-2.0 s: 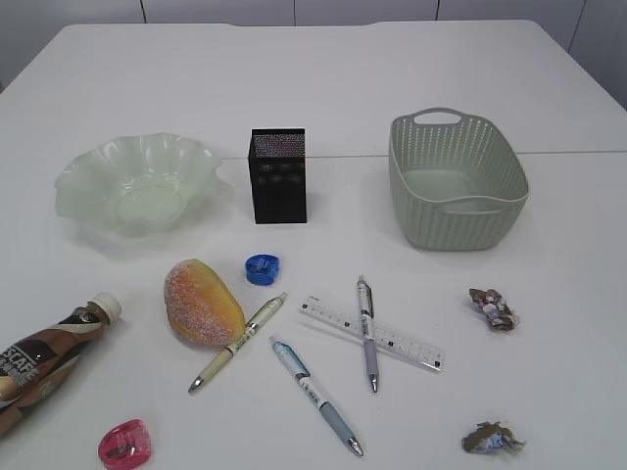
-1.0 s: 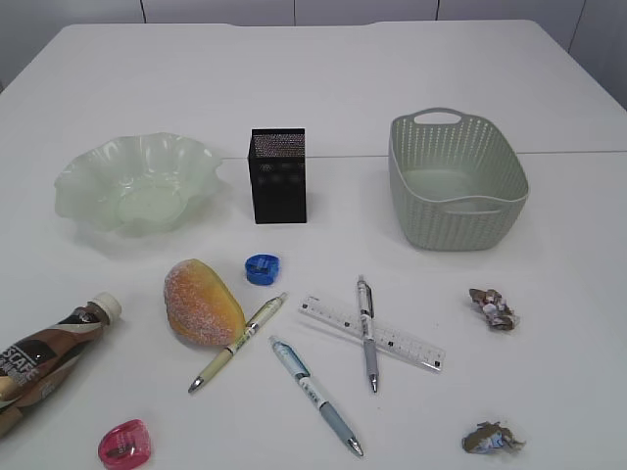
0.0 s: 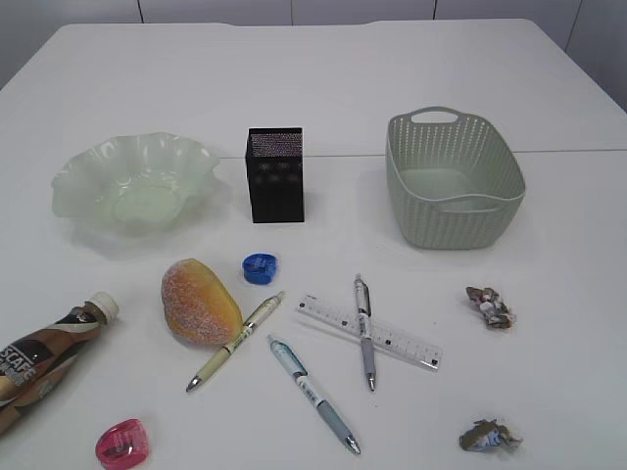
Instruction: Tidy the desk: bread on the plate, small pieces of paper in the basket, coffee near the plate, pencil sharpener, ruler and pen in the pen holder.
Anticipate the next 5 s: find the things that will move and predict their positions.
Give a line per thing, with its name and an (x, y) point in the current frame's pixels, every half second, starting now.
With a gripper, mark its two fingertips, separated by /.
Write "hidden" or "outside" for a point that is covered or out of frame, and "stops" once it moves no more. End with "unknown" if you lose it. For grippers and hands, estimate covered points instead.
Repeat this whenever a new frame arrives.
sugared bread roll: (202, 303) (202, 303) (202, 303) (202, 303) (202, 303) (202, 303) (198, 291) (193, 279) (168, 144) (134, 129) (114, 145)
robot's left gripper: outside outside (48, 171)/(90, 157) (117, 252)/(166, 232) (147, 284)/(204, 252) (157, 305)/(210, 275) (170, 308)/(217, 281) (177, 306)/(203, 292) (149, 137)/(173, 121) (86, 120)/(108, 104) (92, 140)/(125, 123)

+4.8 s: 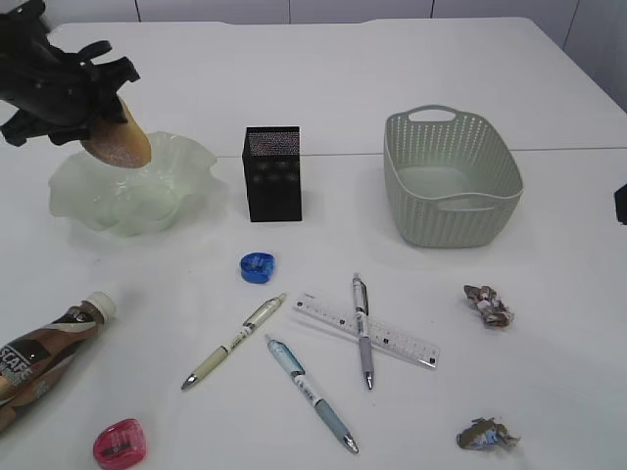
sugared bread roll: (115, 130) (113, 168) (119, 186) stops
robot's left gripper: (97, 130)/(121, 116) (84, 142)/(127, 121) (60, 149)/(107, 135) (12, 131)/(68, 137) outside/(8, 141) outside outside outside outside stops
robot's right gripper: outside outside outside outside outside (623, 259)/outside (611, 256)/outside (562, 229)/(617, 227) (494, 297)/(542, 286) (478, 300)/(523, 289) (468, 300)/(510, 290)

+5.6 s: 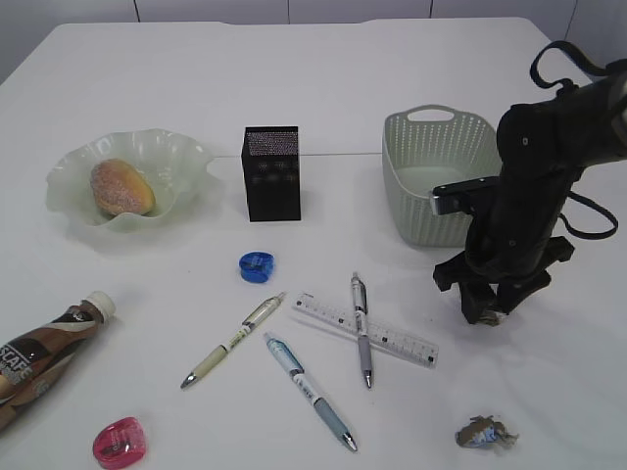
crumpled brown and white paper: (487, 306) (481, 296) (486, 204) (450, 167) (420, 180) (411, 192) stops
robot's right gripper: (475, 316)/(505, 308) (482, 312)/(498, 308) (485, 211)/(502, 207) (449, 131)/(466, 129) (447, 162)/(497, 154) (460, 201)/(512, 196) (510, 280)/(568, 273) (464, 400)/(522, 383) (457, 430)/(513, 413) (451, 445)/(505, 427) (466, 442)/(489, 435)

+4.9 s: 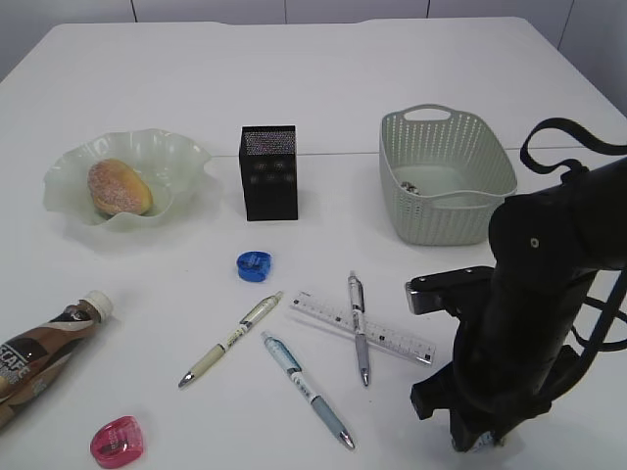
crumpled brown and blue paper: (479, 437) (470, 427) (469, 427) (469, 427) (469, 427) (469, 427) (472, 429) (474, 430) hidden hidden hidden
robot's right gripper: (463, 443)/(492, 434) (454, 371)/(474, 365) (456, 230)/(478, 225) (482, 401)/(522, 389) (452, 412)/(501, 400) (449, 441)/(497, 430) (454, 444)/(490, 435) (463, 441)/(480, 437) (434, 265)/(450, 263) (434, 125)/(449, 126) (420, 126)/(459, 130)

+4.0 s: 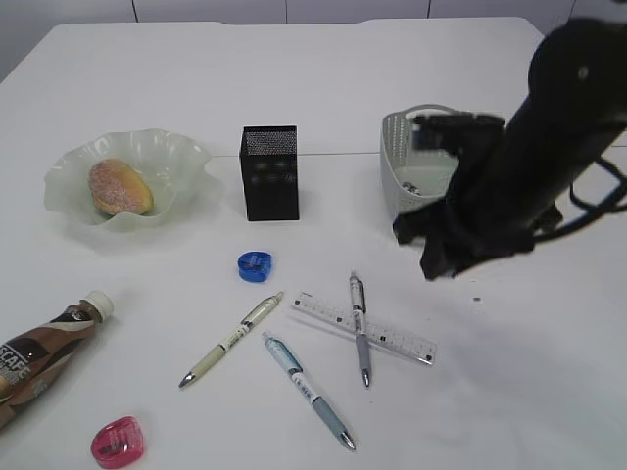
brown Nescafe coffee bottle: (41, 361) (41, 361) (41, 361) (41, 361) (41, 361) (41, 361) (41, 361) (41, 361) (42, 363) (44, 366) (41, 343)
robot's left gripper: outside outside outside outside outside outside outside/(35, 337) (15, 300)/(54, 327) (27, 339)/(66, 368) (37, 354)/(66, 376) (49, 353)/(74, 368)
robot's right gripper: (434, 265)/(450, 263) (434, 125)/(449, 126) (420, 126)/(459, 130) (458, 172)/(496, 170) (517, 195)/(560, 192) (593, 291)/outside (613, 312)/outside (608, 304)/outside (604, 298)/outside stops

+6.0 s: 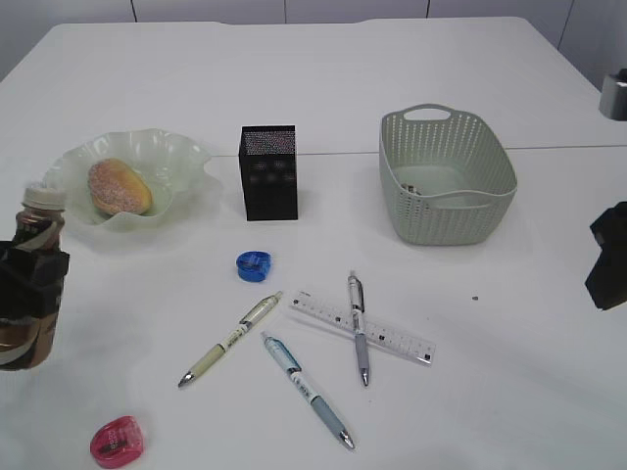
brown Nescafe coffee bottle: (29, 282) (53, 226) (83, 238) (123, 243) (148, 239) (155, 235) (151, 239) stops
robot's left gripper: (26, 255)/(61, 262) (41, 202)/(75, 205) (71, 218)/(102, 223) (124, 220)/(151, 225) (145, 228)/(170, 233) (144, 230)/(177, 236) (135, 231)/(174, 238) (122, 165)/(164, 175) (34, 89)/(83, 95) outside outside
robot's right gripper: (601, 296)/outside (597, 296)/outside (595, 293)/outside (589, 283)/outside stops

